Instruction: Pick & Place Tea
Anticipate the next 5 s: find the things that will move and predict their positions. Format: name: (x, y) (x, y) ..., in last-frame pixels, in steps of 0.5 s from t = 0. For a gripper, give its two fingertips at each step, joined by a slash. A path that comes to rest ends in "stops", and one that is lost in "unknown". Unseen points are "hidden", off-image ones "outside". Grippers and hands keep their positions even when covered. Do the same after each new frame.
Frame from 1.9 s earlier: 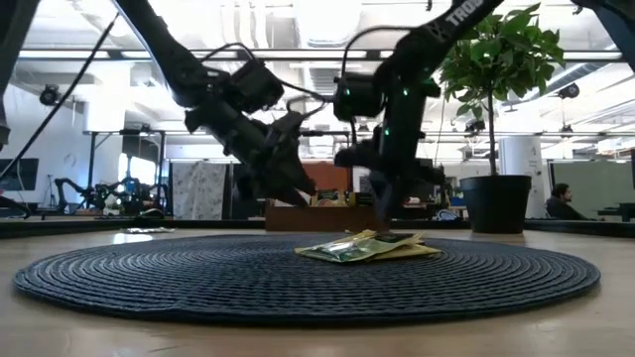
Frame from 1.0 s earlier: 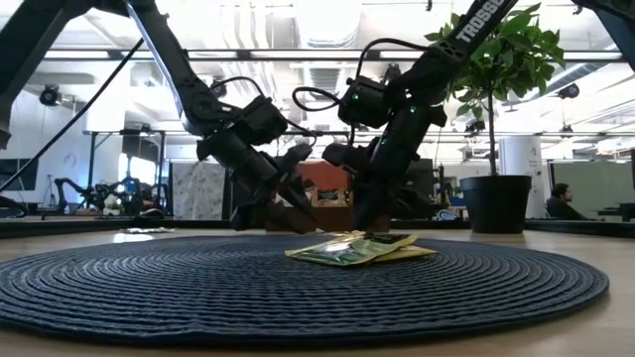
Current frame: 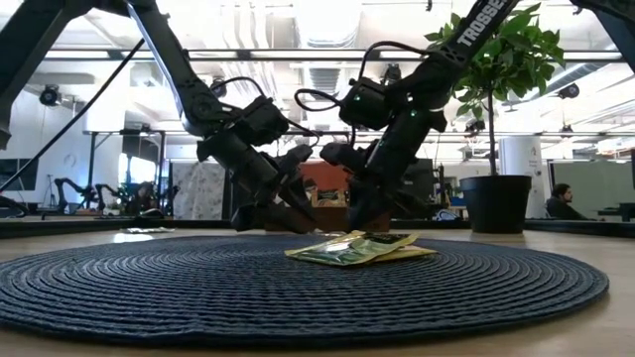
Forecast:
green and yellow tea packet: (330, 233) (329, 232) (330, 230) (328, 204) (313, 169) (316, 160) (319, 152) (316, 204) (313, 233) stops
robot's left gripper: (303, 234)/(314, 223) (313, 233)/(323, 221) (322, 224)/(323, 221) (315, 185)/(315, 185) (301, 149)/(301, 149) (316, 121)/(316, 121) (309, 129)/(309, 129) (309, 128)/(309, 128) (304, 131)/(304, 131) (288, 189)/(288, 189) (286, 215)/(286, 215)
robot's right gripper: (346, 237)/(346, 237) (336, 232)/(336, 233) (334, 230)/(334, 230) (339, 184)/(339, 184) (329, 120)/(330, 122) (324, 117)/(327, 122) (327, 116)/(329, 119) (326, 116)/(328, 119) (326, 127)/(329, 131) (323, 157)/(326, 167) (324, 234)/(328, 237)

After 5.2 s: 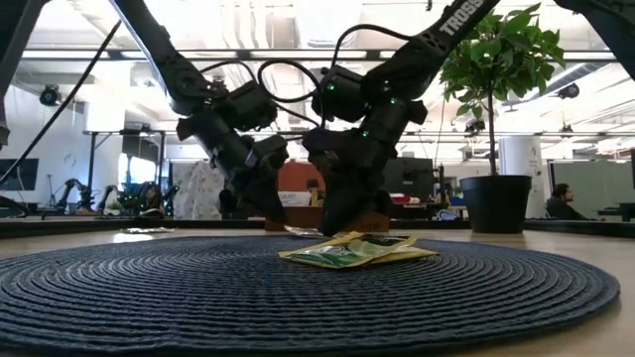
green and yellow tea packet: (310, 233) (302, 234) (302, 232) (302, 232) (301, 232) (301, 230) (306, 220) (313, 199) (321, 177) (326, 168) (331, 164)
robot's left gripper: (284, 221)/(284, 221) (283, 234)/(283, 234) (287, 222)/(287, 222) (284, 226)/(290, 217) (277, 234)/(284, 224) (290, 223)/(290, 222) (291, 219)/(291, 219) (299, 173)/(299, 173) (307, 164)/(307, 164) (315, 152)/(315, 152) (318, 150)/(318, 150)
robot's right gripper: (322, 235)/(326, 238) (313, 232)/(317, 234) (314, 233)/(317, 236) (314, 233)/(317, 236) (313, 233)/(317, 236) (308, 230)/(312, 232) (313, 195)/(316, 198) (337, 163)/(338, 164) (326, 144)/(327, 146) (328, 145)/(330, 147) (332, 148)/(332, 148)

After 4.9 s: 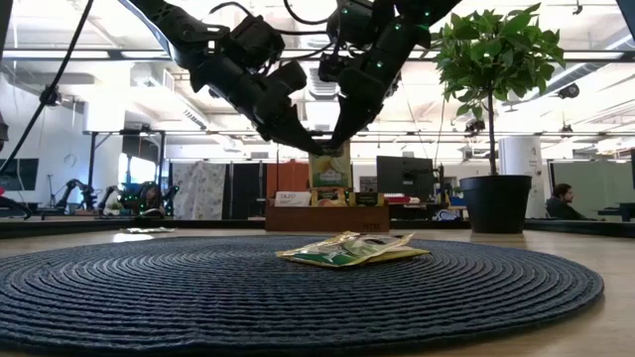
green and yellow tea packet: (329, 164) (338, 167) (360, 175) (365, 180) (368, 184) (371, 188) (371, 191) (370, 195) (369, 198) (368, 206) (368, 209)
robot's left gripper: (317, 150)/(317, 150) (318, 148)/(319, 148) (306, 148)/(310, 147) (295, 160)/(298, 158) (295, 160)/(299, 158) (295, 160)/(299, 158) (295, 160)/(299, 159) (293, 163)/(297, 162) (286, 167)/(291, 166) (280, 171)/(284, 171) (280, 172)/(284, 171)
robot's right gripper: (331, 147)/(331, 148) (340, 152)/(340, 152) (361, 158)/(361, 158) (359, 156)/(359, 156) (365, 170)/(365, 170) (375, 176)/(375, 176) (369, 186)/(369, 186) (366, 187)/(366, 186) (364, 180)/(367, 175) (359, 182)/(361, 182) (362, 199)/(362, 199)

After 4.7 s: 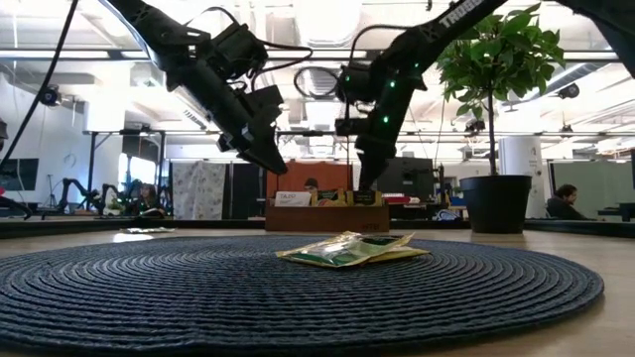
green and yellow tea packet: (148, 230) (148, 230) (148, 230) (148, 230) (148, 230) (172, 230) (235, 232) (260, 233) (271, 233) (272, 233) (277, 233)
robot's left gripper: (280, 172)/(284, 171) (280, 172)/(284, 171) (280, 172)/(284, 171) (205, 204)/(211, 206) (158, 220)/(166, 222) (170, 233)/(179, 232) (232, 239)/(241, 235) (288, 219)/(296, 213) (242, 219)/(248, 216) (240, 236)/(247, 234) (254, 237)/(261, 234)
robot's right gripper: (359, 193)/(360, 192) (367, 196)/(367, 196) (358, 175)/(358, 175) (333, 163)/(333, 163) (324, 158)/(324, 158) (318, 154)/(318, 154) (319, 155)/(319, 155) (333, 168)/(334, 168) (316, 191)/(317, 193) (301, 216)/(314, 225) (298, 230)/(313, 240)

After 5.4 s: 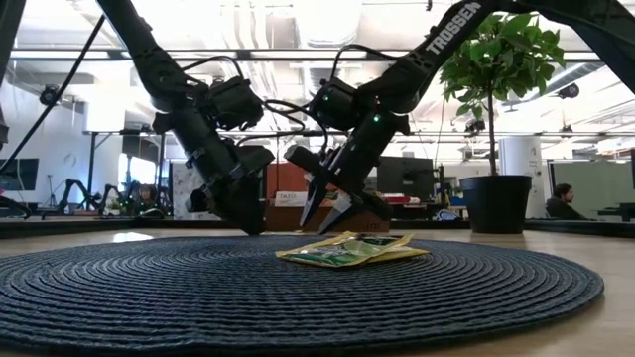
green and yellow tea packet: (278, 233) (283, 233) (292, 223) (302, 213) (336, 177) (359, 188) (365, 197) (366, 196) (365, 204) stops
robot's left gripper: (252, 239)/(259, 236) (259, 236)/(265, 232) (260, 235)/(266, 231) (274, 201)/(280, 196) (273, 157)/(279, 152) (273, 158)/(279, 153) stops
robot's right gripper: (301, 226)/(316, 235) (290, 231)/(302, 239) (299, 237)/(303, 239) (312, 211)/(312, 211) (352, 151)/(352, 151) (371, 168)/(371, 168) (373, 183)/(373, 183) (371, 180)/(371, 180) (370, 188)/(370, 188) (377, 196)/(377, 196) (370, 174)/(375, 173)

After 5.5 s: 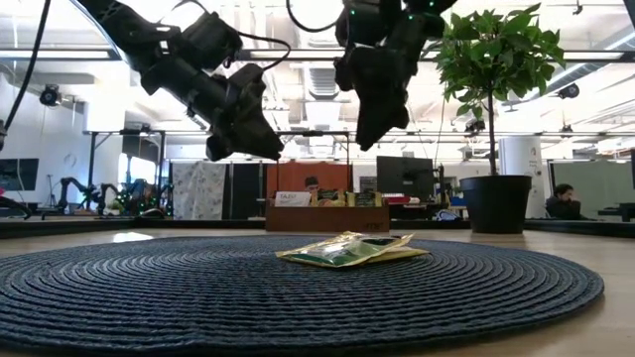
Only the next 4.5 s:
round dark woven placemat: (285, 295) (285, 295) (285, 295) (285, 295) (290, 293) (315, 287) (335, 277) (336, 269) (330, 265) (330, 265)
glossy green and yellow tea packet: (343, 250) (343, 250) (343, 250) (344, 250) (352, 248) (383, 245) (391, 242) (390, 228) (363, 178) (360, 173)
yellow tea packet: (372, 253) (372, 253) (372, 253) (372, 253) (376, 252) (396, 250) (403, 248) (392, 246) (382, 242) (382, 242)
robot's left gripper: (278, 156)/(282, 149) (282, 149)/(286, 142) (261, 162)/(266, 149) (277, 206)/(280, 186) (299, 262)/(306, 245) (344, 262)/(355, 247) (349, 268)/(360, 254) (359, 260)/(370, 247) (339, 182)/(350, 171) (290, 156)/(299, 145)
robot's right gripper: (357, 143)/(361, 149) (394, 172)/(398, 179) (392, 171)/(397, 186) (372, 173)/(381, 191) (380, 185)/(390, 202) (394, 212)/(404, 226) (403, 229)/(413, 241) (394, 227)/(400, 234) (367, 178)/(367, 178) (363, 159)/(363, 159)

